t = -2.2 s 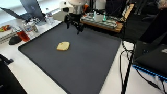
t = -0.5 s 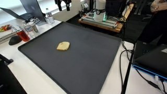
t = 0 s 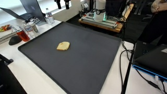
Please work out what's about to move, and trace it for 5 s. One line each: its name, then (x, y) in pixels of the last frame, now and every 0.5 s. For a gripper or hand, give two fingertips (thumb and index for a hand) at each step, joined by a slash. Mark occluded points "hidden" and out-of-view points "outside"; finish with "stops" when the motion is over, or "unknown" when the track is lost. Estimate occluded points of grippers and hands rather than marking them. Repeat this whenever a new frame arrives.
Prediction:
slice of white bread: (63, 46) (63, 46) (63, 46) (63, 46) (63, 46) (63, 46) (63, 46) (62, 46) (61, 46) (59, 46) (58, 46)
gripper: (60, 9)/(67, 9) (60, 11)/(67, 12) (64, 28)/(69, 29) (67, 37)/(70, 40) (66, 40)/(70, 44) (68, 41)/(71, 46) (68, 41)/(71, 47) (67, 42)/(69, 48) (65, 43)/(67, 49) (64, 43)/(65, 48) (63, 44)/(64, 46)

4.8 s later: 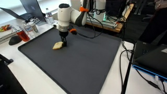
slice of white bread: (58, 45) (58, 47) (58, 48) (59, 49) (59, 50) (59, 50) (59, 50) (59, 50) (59, 50) (58, 50) (57, 52)
gripper: (63, 43)/(64, 46) (63, 45)/(63, 45) (64, 46)/(64, 46) (65, 46)/(65, 46) (68, 47)/(68, 47) (67, 45)/(70, 47) (63, 41)/(68, 45) (63, 43)/(68, 46) (63, 46)/(68, 49) (61, 46)/(66, 50) (60, 48)/(64, 51)

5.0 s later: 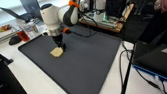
slice of white bread: (57, 52) (57, 53) (58, 53) (60, 52) (63, 50) (66, 49) (67, 49) stops
gripper: (60, 48)/(64, 51) (62, 50)/(63, 51) (62, 51)/(62, 52) (64, 49)/(65, 49) (66, 47)/(67, 47) (69, 46)/(70, 46) (69, 46)/(70, 46) (68, 44)/(73, 46) (70, 38)/(78, 40) (71, 35)/(79, 37) (71, 37)/(80, 40)

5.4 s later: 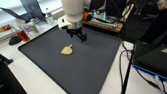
gripper: (72, 37)/(82, 42) (70, 39)/(79, 45) (68, 44)/(77, 51) (67, 48)/(76, 55) (68, 43)/(77, 50) (70, 39)/(78, 45) (71, 37)/(78, 41) (71, 36)/(77, 37) (70, 34)/(75, 34) (67, 32)/(72, 32) (64, 33)/(69, 33)

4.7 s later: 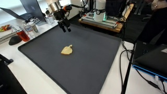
operator's hand holding controller: outside (149, 2)/(142, 9) (147, 12)/(141, 18) (150, 20)/(144, 26) (161, 23)/(156, 29) (166, 24)/(164, 27) outside outside outside outside outside
gripper: (65, 32)/(70, 32) (63, 34)/(67, 33) (59, 36)/(63, 35) (56, 39)/(60, 38) (54, 41)/(58, 39) (55, 42)/(60, 42) (56, 42)/(63, 45) (58, 42)/(65, 47) (59, 42)/(67, 48) (59, 43)/(68, 50) (60, 43)/(69, 50)

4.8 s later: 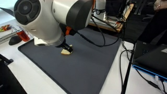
gripper: (60, 43)/(69, 50) (60, 42)/(69, 49) (64, 40)/(73, 48) (67, 38)/(76, 44) (67, 36)/(75, 41) (68, 34)/(75, 38) (69, 37)/(76, 38) (66, 39)/(72, 40) (66, 44)/(72, 44) (64, 47)/(71, 48) (64, 49)/(71, 50)

